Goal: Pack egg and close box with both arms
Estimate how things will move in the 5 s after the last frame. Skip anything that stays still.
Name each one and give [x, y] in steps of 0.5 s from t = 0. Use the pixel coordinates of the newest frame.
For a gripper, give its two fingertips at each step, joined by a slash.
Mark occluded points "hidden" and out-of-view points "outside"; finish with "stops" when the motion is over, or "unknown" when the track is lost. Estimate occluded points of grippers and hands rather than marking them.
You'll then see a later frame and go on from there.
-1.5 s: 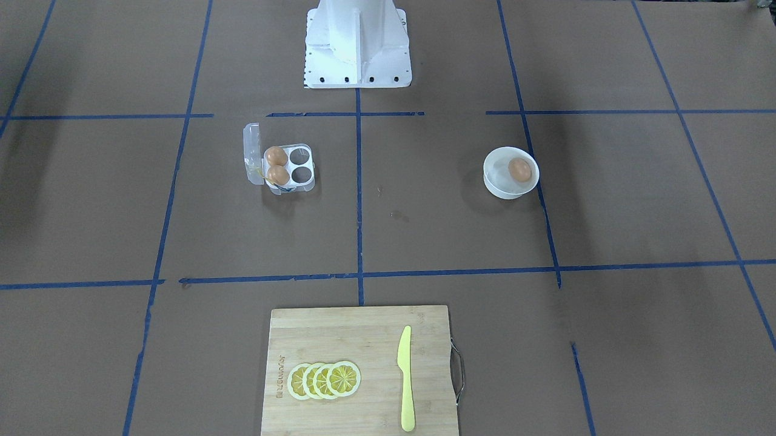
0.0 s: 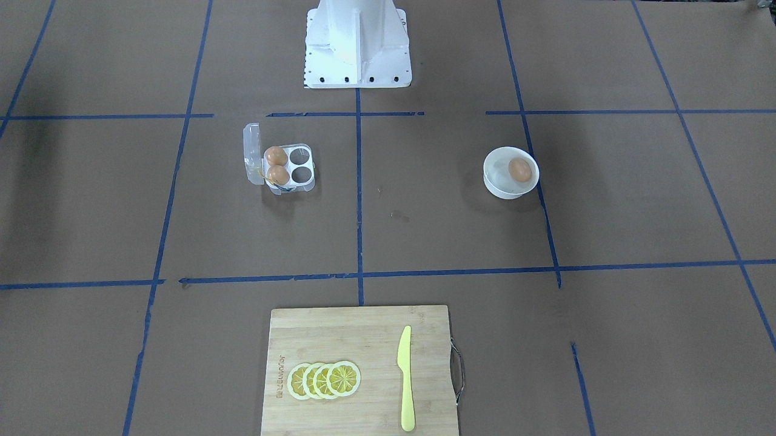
robot's left gripper: outside outside [754, 219]/[702, 184] [652, 211]/[613, 174] [568, 199]/[540, 163] [542, 198]/[520, 167] [543, 200]/[521, 171] [535, 194]/[516, 170] [528, 188]/[510, 166] [524, 186]/[507, 164] [521, 184]/[504, 162]

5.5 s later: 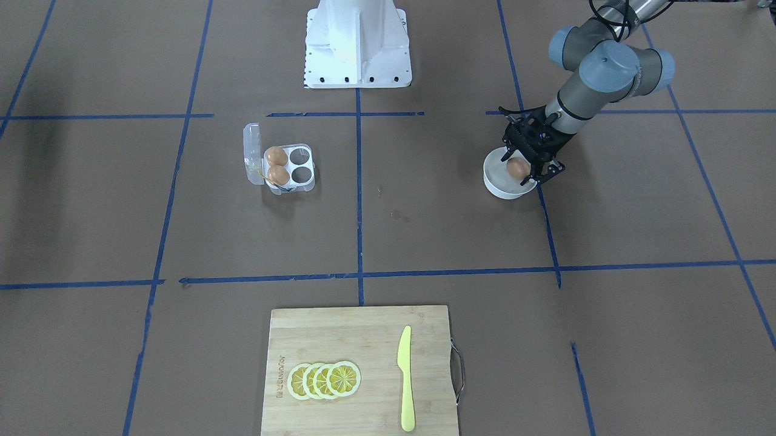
brown egg: [518, 168] [519, 168] [520, 168] [513, 158] [496, 147] [421, 124] [368, 108] [320, 96] [308, 111] [305, 122] [304, 134]
robot's left gripper: [522, 184]/[505, 162] [526, 186]/[508, 164] [523, 184]/[507, 164] [520, 178]/[503, 157] [496, 157]/[479, 134] [427, 138]/[405, 113] [374, 118]/[353, 92] [323, 110]/[304, 88] [311, 123]/[292, 105] [312, 133]/[293, 116] [310, 145]/[290, 131]

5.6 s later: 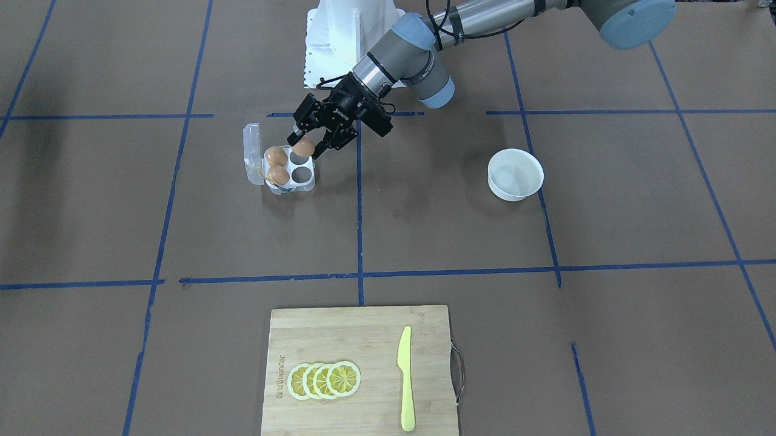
robot's left gripper: [309, 157]/[289, 144] [306, 155]/[285, 143] [304, 155]/[284, 142] [304, 155]/[282, 141] [304, 154]/[280, 138] [312, 158]/[280, 136] [357, 156]/[319, 134] [467, 196]/[420, 176] [637, 226]/[582, 207] outside/[746, 211] outside

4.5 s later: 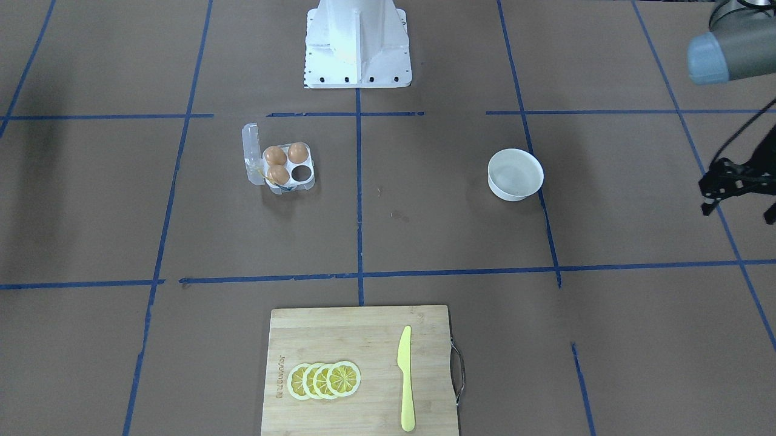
robot's left gripper: outside/[753, 209] outside outside outside stops
robot's right gripper: outside outside outside [61, 173]/[8, 181] [158, 163]/[113, 175] [263, 158]/[221, 168] [292, 153]/[251, 162] [264, 169]/[220, 173] [174, 194]/[124, 197] [25, 199]/outside outside

